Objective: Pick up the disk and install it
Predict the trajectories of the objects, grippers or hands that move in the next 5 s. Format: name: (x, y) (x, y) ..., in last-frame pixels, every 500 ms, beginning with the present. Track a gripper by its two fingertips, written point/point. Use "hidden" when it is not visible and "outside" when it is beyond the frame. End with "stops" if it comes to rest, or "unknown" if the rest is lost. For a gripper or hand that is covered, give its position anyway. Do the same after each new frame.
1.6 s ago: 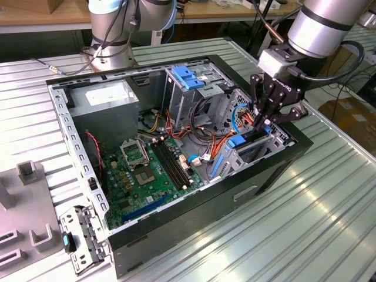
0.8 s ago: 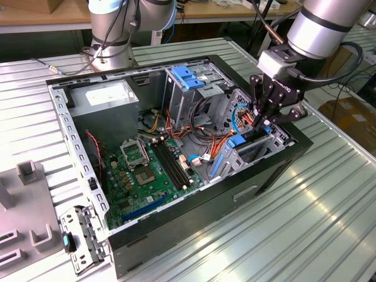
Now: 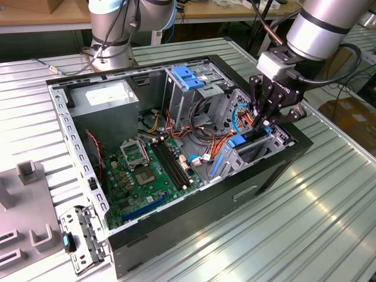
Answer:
gripper: (257, 125)/(259, 127) (256, 125)/(258, 128) (261, 120)/(261, 120) (262, 119)/(262, 120) (261, 120)/(261, 120) (260, 120)/(260, 120) (264, 114)/(264, 114) stops

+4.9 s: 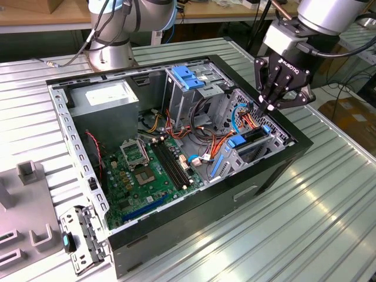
gripper: (262, 113)/(262, 113) (257, 106)/(257, 106) (252, 99)/(252, 100) (251, 99)/(251, 99) (251, 99)/(252, 100) (249, 97)/(254, 102) (247, 95)/(256, 103) (247, 96)/(256, 104) (246, 97)/(255, 105) (244, 99)/(254, 106) (245, 101)/(252, 107)

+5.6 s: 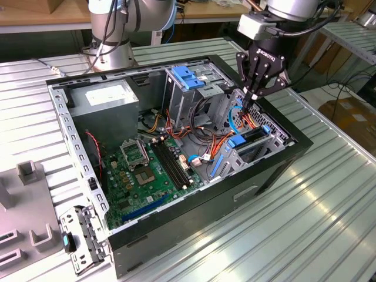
gripper: (248, 105)/(248, 105) (249, 106)/(250, 106) (252, 108)/(254, 109) (252, 108)/(257, 111) (254, 110)/(259, 113) (256, 112)/(259, 114) (251, 110)/(253, 111) (248, 110)/(251, 112) (249, 113)/(251, 115) stops

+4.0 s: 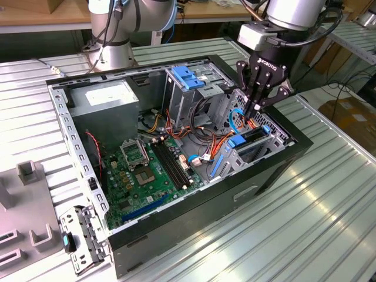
gripper: (249, 113)/(251, 115) (249, 113)/(251, 115) (249, 113)/(251, 115) (249, 114)/(251, 115) (249, 114)/(251, 115) (250, 114)/(252, 116) (249, 114)/(251, 115) (248, 115)/(250, 117) (250, 118)/(252, 119) (251, 120)/(253, 122) (252, 122)/(254, 124)

